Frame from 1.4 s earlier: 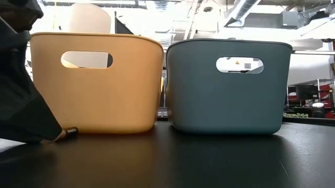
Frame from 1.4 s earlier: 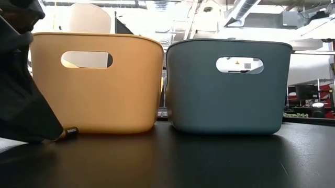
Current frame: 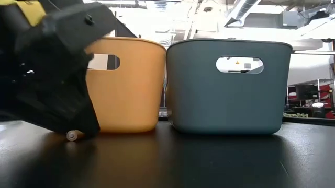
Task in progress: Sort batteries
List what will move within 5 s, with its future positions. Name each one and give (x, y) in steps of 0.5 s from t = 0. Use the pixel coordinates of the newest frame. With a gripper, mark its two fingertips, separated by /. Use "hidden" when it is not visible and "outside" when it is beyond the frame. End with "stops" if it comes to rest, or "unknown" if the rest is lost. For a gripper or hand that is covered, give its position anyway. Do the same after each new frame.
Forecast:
black and copper battery: (75, 135) (79, 134) (53, 137) hidden hidden (121, 25) hidden hidden hidden hidden hidden
left gripper: (95, 134)/(67, 134) (89, 137)/(72, 134) (56, 142)/(47, 136) outside outside (124, 27)/(117, 23) (114, 62)/(105, 61) (106, 34)/(111, 23) outside outside (86, 25)/(83, 22)

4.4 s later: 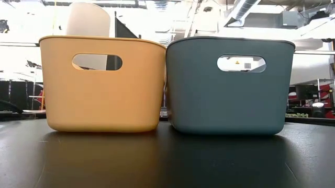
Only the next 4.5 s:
left gripper: outside (86, 19)/(84, 16) (84, 37)/(81, 37) (80, 42)/(78, 41) (78, 45)/(76, 44) (76, 49)/(74, 48) stops
right gripper: outside (241, 9)/(244, 6) (259, 37)/(262, 35) (264, 42)/(267, 40) (268, 44)/(270, 42) (271, 46)/(274, 44) stops

